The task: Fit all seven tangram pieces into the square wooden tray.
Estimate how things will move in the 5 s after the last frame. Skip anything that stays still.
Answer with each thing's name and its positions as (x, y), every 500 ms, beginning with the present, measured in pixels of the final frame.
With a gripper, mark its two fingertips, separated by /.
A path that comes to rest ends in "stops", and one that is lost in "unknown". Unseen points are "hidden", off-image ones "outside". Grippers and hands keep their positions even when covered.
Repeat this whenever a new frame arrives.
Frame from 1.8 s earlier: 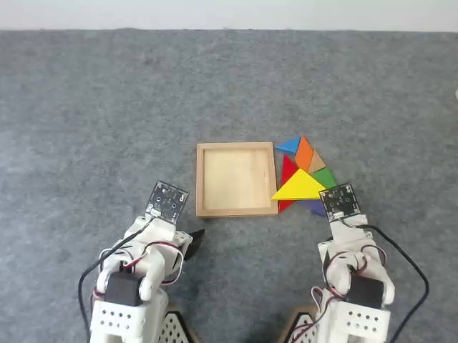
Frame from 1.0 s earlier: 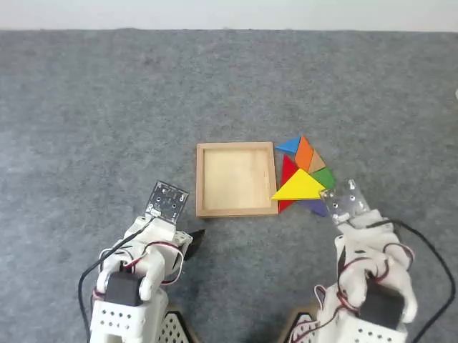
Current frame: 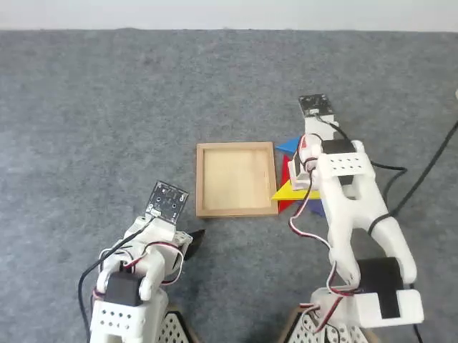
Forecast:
large yellow triangle: (301, 188) (301, 188) (301, 188) (297, 191) (290, 195) (276, 199) (261, 203) (258, 204) (256, 200) (250, 191) (237, 181)
large red triangle: (291, 183) (291, 183) (291, 183) (291, 183) (291, 183) (291, 183) (291, 183) (291, 183) (288, 176) (286, 169) hidden
right gripper: (306, 171)/(310, 170) (308, 175)/(313, 174) (336, 185)/(341, 186) (325, 186)/(329, 187) (312, 186)/(316, 186) (298, 185)/(302, 184) (284, 183)/(288, 181) (280, 204)/(283, 202) (275, 210)/(278, 207) (268, 195)/(272, 192) (258, 184)/(262, 182)

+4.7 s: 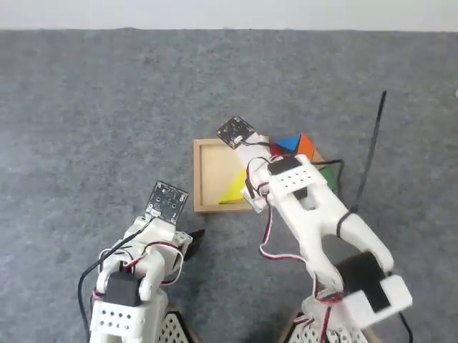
square wooden tray: (233, 174) (233, 174) (225, 176) (224, 177) (237, 177) (245, 178) stops
large yellow triangle: (247, 189) (231, 177) (218, 174) (215, 174) (227, 175) (235, 175) (237, 177) (241, 181) (248, 192) (248, 192) (248, 197)
large red triangle: (286, 169) hidden (287, 169) hidden hidden (311, 165) stops
orange parallelogram: (306, 151) (306, 149) (305, 149) (309, 147) hidden (316, 139) stops
small tan triangle: (318, 161) (318, 161) (318, 161) (322, 159) hidden (337, 152) stops
green square: (325, 180) (325, 180) (326, 180) (327, 179) hidden (341, 179) stops
right gripper: (266, 191)/(270, 188) (253, 180)/(256, 177) (240, 174)/(243, 172) (249, 171)/(253, 169) (271, 168)/(275, 166) (269, 160)/(274, 158) (259, 158)/(263, 156) (257, 165)/(262, 164) (274, 182)/(278, 181) (274, 179)/(278, 177) (274, 187)/(278, 186)

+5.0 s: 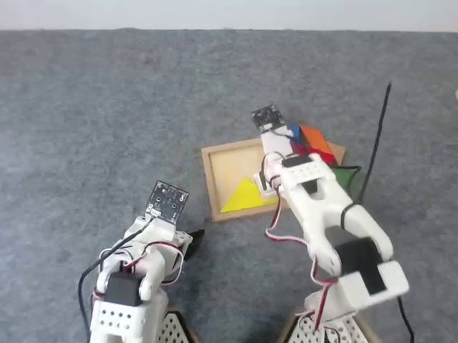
square wooden tray: (245, 179) (244, 184) (243, 186) (243, 186) (243, 186) (243, 186) (243, 186) (243, 186) (243, 186) (243, 186) (234, 187)
large yellow triangle: (248, 197) (244, 202) (242, 205) (242, 205) (242, 205) (242, 205) (242, 205) (242, 205) (242, 205) (242, 205) (232, 206)
large red triangle: (311, 165) (311, 165) (312, 165) (314, 164) (317, 165) (322, 171) (324, 178) (317, 188) (310, 186) (305, 184) (292, 186)
orange parallelogram: (316, 139) (316, 139) (316, 139) hidden hidden hidden (301, 121) stops
right gripper: (274, 187)/(278, 186) (281, 195)/(285, 193) (290, 192)/(294, 190) (302, 172)/(306, 170) (312, 159)/(316, 157) (318, 156)/(322, 155) (322, 158)/(328, 158) (317, 175)/(329, 175) (302, 180)/(321, 180) (303, 177)/(320, 177) (293, 177)/(308, 177)

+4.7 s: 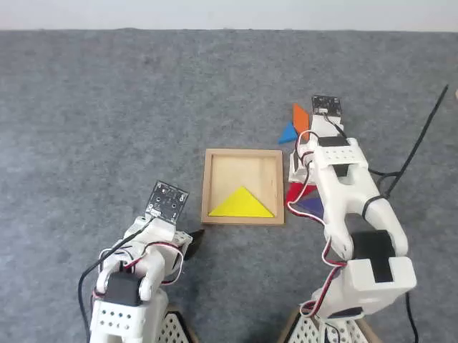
square wooden tray: (243, 186) (228, 187) (218, 188) (215, 188) (212, 189) (211, 189) (210, 189) (205, 189) (200, 189) stops
large yellow triangle: (242, 205) (226, 206) (215, 207) (213, 207) (210, 207) (210, 207) (209, 207) (204, 208) (198, 208) stops
large red triangle: (303, 184) (285, 187) (271, 189) (265, 189) (259, 188) (258, 188) (256, 187) (243, 187) (227, 188) stops
right gripper: (303, 176)/(319, 176) (286, 178)/(300, 178) (273, 180)/(285, 179) (264, 179)/(275, 177) (255, 178)/(266, 175) (274, 182)/(282, 179) (265, 186)/(271, 184) (251, 187)/(256, 185) (237, 189)/(241, 186) (244, 187)/(249, 185) (250, 192)/(254, 190)

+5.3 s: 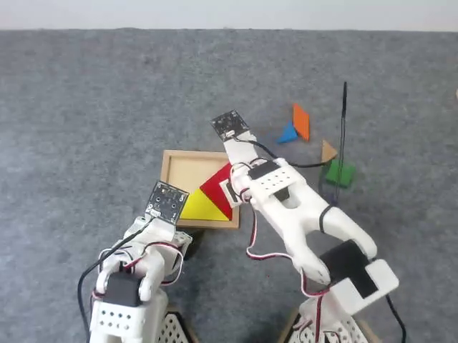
square wooden tray: (200, 189) (200, 189) (200, 189) (217, 191) (235, 193) (253, 199) (256, 201) (257, 200) (261, 197) stops
large yellow triangle: (198, 208) (198, 208) (198, 208) (218, 210) (237, 211) (252, 218) (255, 220) (255, 219) (258, 216) stops
large red triangle: (221, 189) (220, 189) (220, 189) (235, 187) (251, 186) (271, 197) (276, 200) (277, 200) (282, 199) stops
right gripper: (240, 193)/(244, 191) (239, 191)/(243, 189) (235, 195)/(239, 192) (252, 190)/(256, 187) (269, 184)/(273, 182) (287, 193)/(291, 192) (277, 180)/(281, 178) (273, 176)/(278, 174) (289, 176)/(293, 174) (307, 171)/(314, 169) (326, 166)/(334, 164)

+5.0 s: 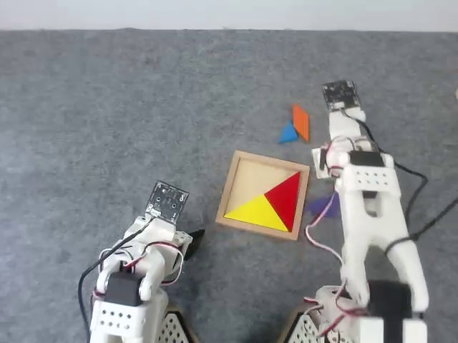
orange parallelogram: (301, 121) (300, 120) hidden hidden hidden hidden hidden (412, 180) (411, 190) (414, 191) hidden
right gripper: (326, 166)/(334, 164) (302, 136)/(319, 134) (292, 123)/(310, 121) (296, 123)/(310, 121) (328, 141)/(341, 141) (378, 172)/(390, 173) (407, 186)/(420, 187) (406, 182)/(418, 182) (405, 191)/(418, 191) (411, 201)/(428, 202) (399, 207)/(418, 207)

